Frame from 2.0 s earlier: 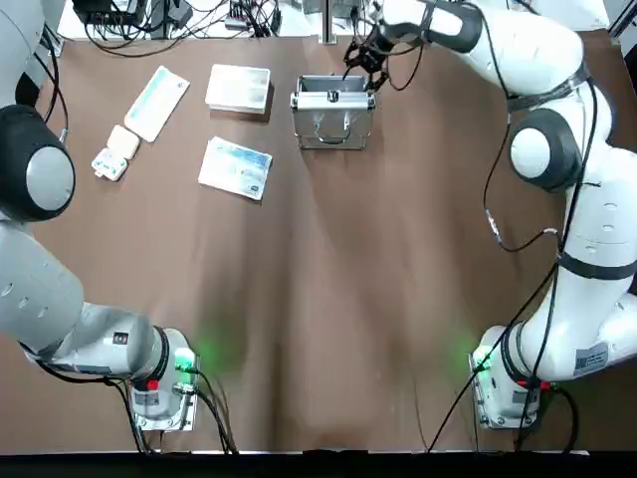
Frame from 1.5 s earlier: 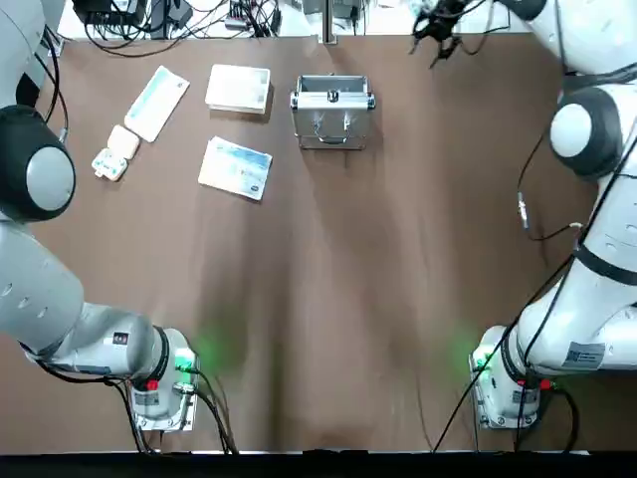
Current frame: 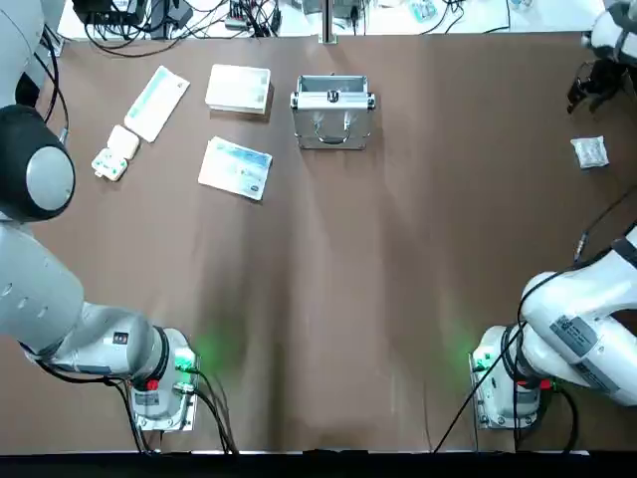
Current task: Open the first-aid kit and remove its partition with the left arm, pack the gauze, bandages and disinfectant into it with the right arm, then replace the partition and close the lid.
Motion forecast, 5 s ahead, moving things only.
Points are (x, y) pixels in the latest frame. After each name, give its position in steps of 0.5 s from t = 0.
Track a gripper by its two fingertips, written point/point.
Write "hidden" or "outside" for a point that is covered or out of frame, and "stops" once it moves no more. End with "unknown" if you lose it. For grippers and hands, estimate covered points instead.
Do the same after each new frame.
small white packet: (590, 151) (590, 151) (591, 151) (586, 144) (568, 124) (530, 93) (463, 69) (399, 56) (347, 71) hidden hidden
right gripper: (569, 113)/(591, 113) (583, 138)/(602, 137) (583, 145)/(594, 145) (577, 141)/(581, 142) (559, 119)/(563, 120) (522, 85)/(526, 87) (460, 59)/(464, 61) (398, 45)/(403, 48) (347, 65)/(351, 68) (326, 85)/(330, 87) (323, 91)/(328, 94)

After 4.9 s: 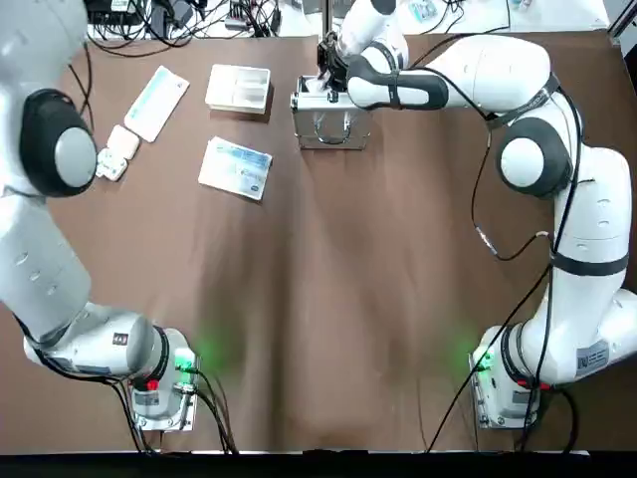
white partition tray: (238, 89) (238, 89) (238, 89) (238, 89) (239, 88) (241, 88) (238, 76) (236, 46) (254, 45) (276, 52) (300, 57)
left gripper: outside (207, 59)/(233, 60) (219, 83)/(242, 83) (223, 96)/(243, 96) (228, 96)/(240, 96) (232, 95)/(236, 95) (229, 84)/(233, 84) (226, 54)/(230, 54) (243, 53)/(247, 53) (266, 60)/(270, 60) (289, 67)/(293, 67)
right gripper: (324, 92)/(328, 94) (320, 88)/(329, 96) (322, 70)/(338, 90) (336, 57)/(351, 76) (384, 41)/(399, 57) (441, 26)/(459, 40) (472, 16)/(491, 30) (491, 23)/(510, 33) (503, 23)/(523, 29) (513, 21)/(536, 22) outside

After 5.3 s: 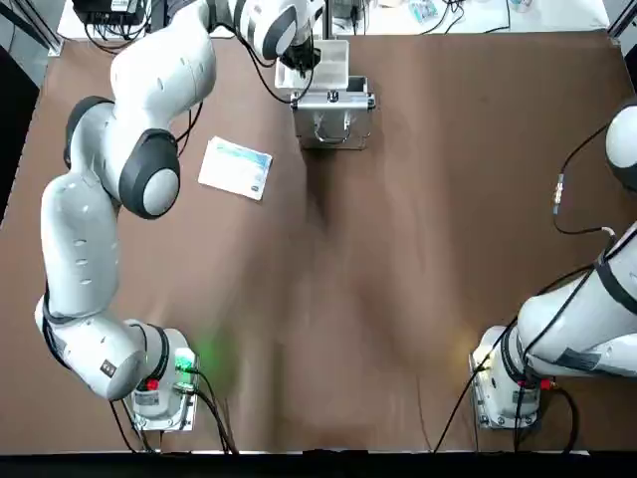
white partition tray: (313, 66) (319, 71) (324, 77) (327, 83) (329, 87) (332, 91) (332, 94) (332, 95) (332, 97) stops
left gripper: (302, 77)/(306, 77) (309, 84)/(313, 84) (314, 91)/(318, 91) (318, 96)/(322, 96) (320, 101)/(324, 101) (322, 104)/(326, 104) (322, 107)/(326, 107) stops

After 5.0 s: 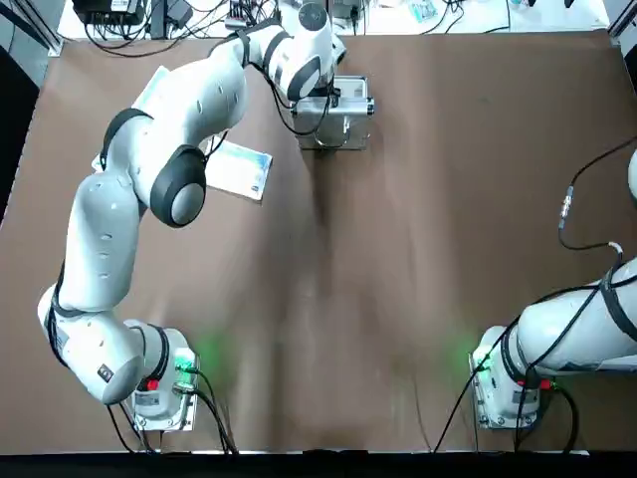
left gripper: (321, 112)/(325, 112) (314, 112)/(331, 112) (310, 100)/(330, 100) (305, 88)/(318, 88) (302, 86)/(306, 86) (312, 115)/(316, 115) (318, 121)/(322, 121) (321, 88)/(325, 88) (306, 63)/(319, 61) (294, 48)/(317, 44) outside

